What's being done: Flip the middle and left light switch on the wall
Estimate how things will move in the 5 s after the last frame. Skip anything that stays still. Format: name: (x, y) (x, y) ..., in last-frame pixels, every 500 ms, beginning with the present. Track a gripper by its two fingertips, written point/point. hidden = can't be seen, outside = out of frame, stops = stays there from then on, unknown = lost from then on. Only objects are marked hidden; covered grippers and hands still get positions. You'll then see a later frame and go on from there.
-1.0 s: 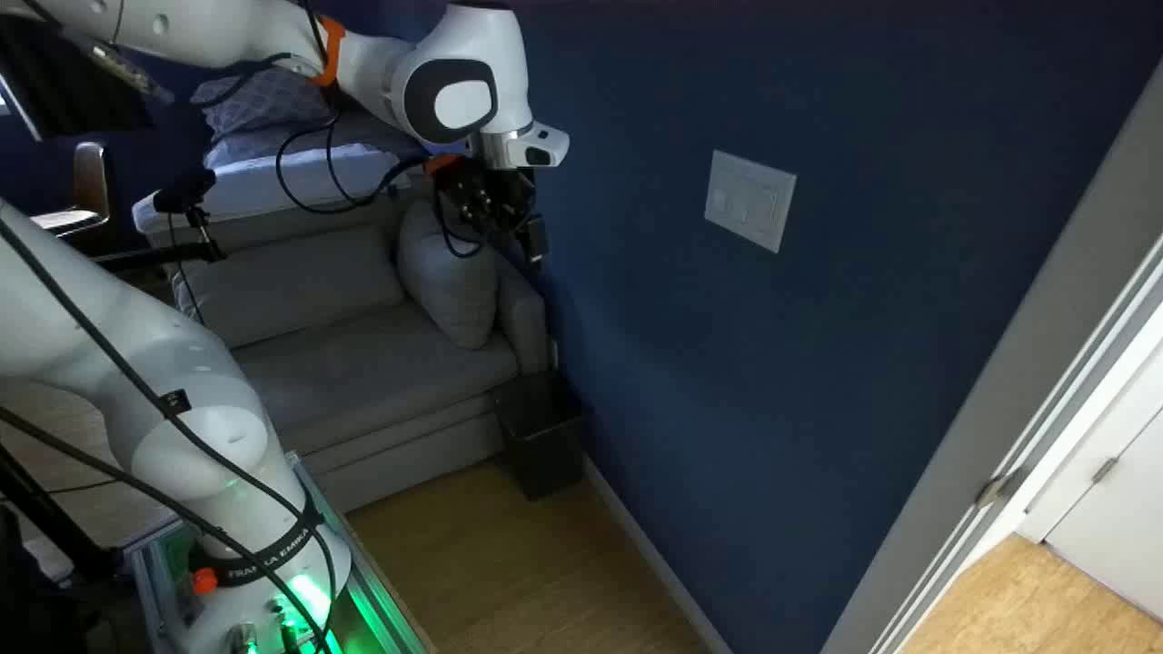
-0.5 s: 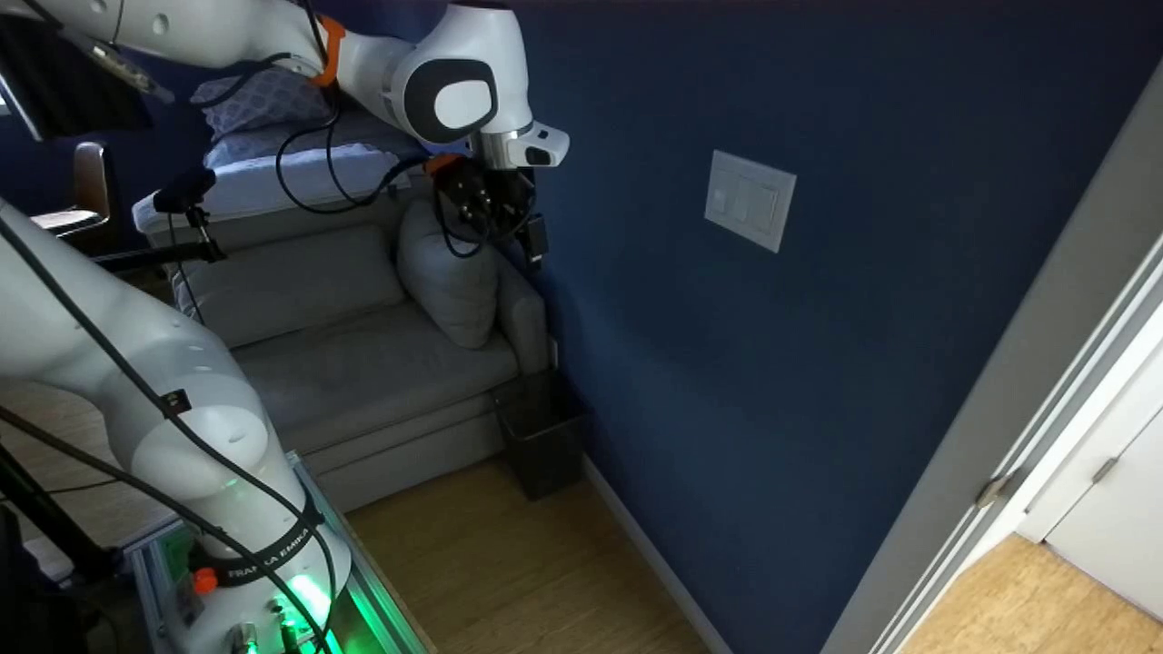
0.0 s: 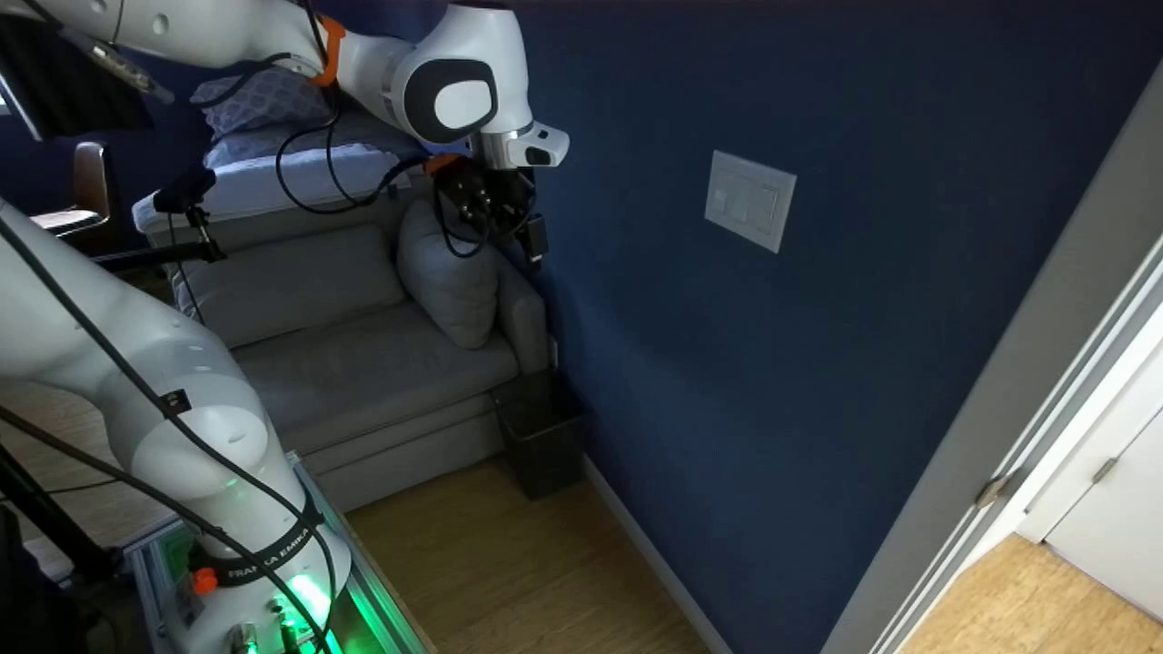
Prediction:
gripper: (534, 270)/(509, 246) (535, 269)/(510, 245) (577, 249)/(547, 226) (624, 238)/(599, 221) (669, 225)/(661, 220) (710, 215)/(709, 215) (731, 224)/(730, 224) (735, 220)/(735, 220) (720, 234)/(720, 234) (703, 225)/(702, 224) (697, 212)/(697, 212)

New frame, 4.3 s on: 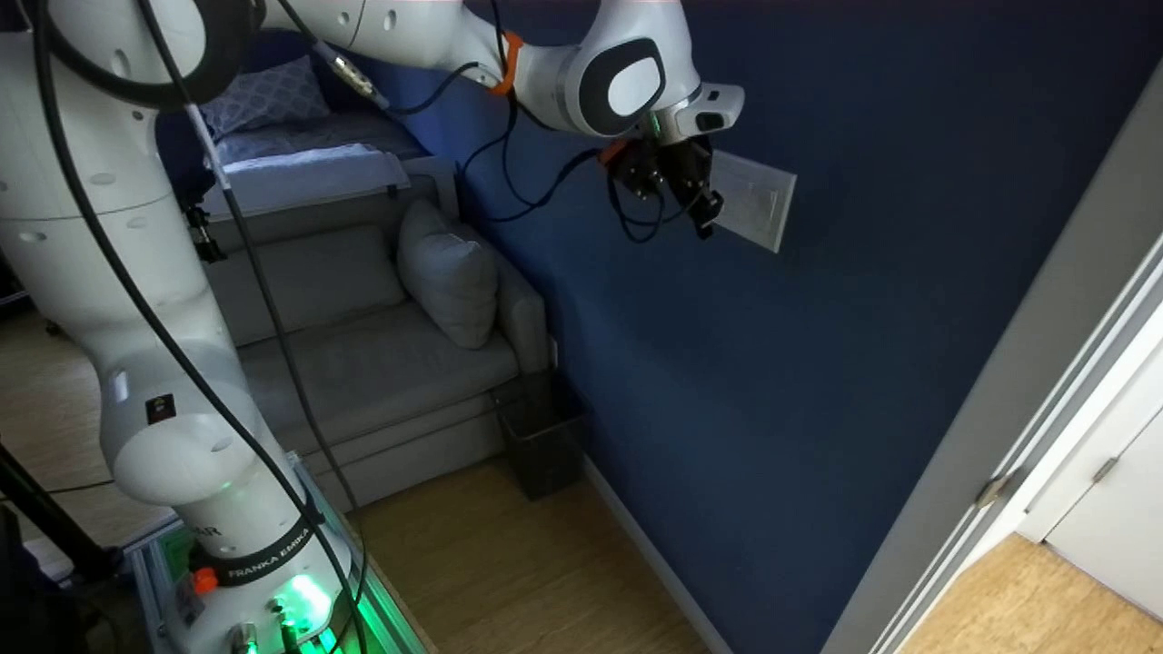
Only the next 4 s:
gripper: (706, 236)/(705, 236) (696, 217)/(695, 216) (705, 210)/(704, 210) (714, 212)/(714, 212) (704, 222)/(704, 222) (664, 214)/(660, 209) (648, 162)/(630, 146) (634, 145)/(607, 123) (634, 148)/(608, 126)

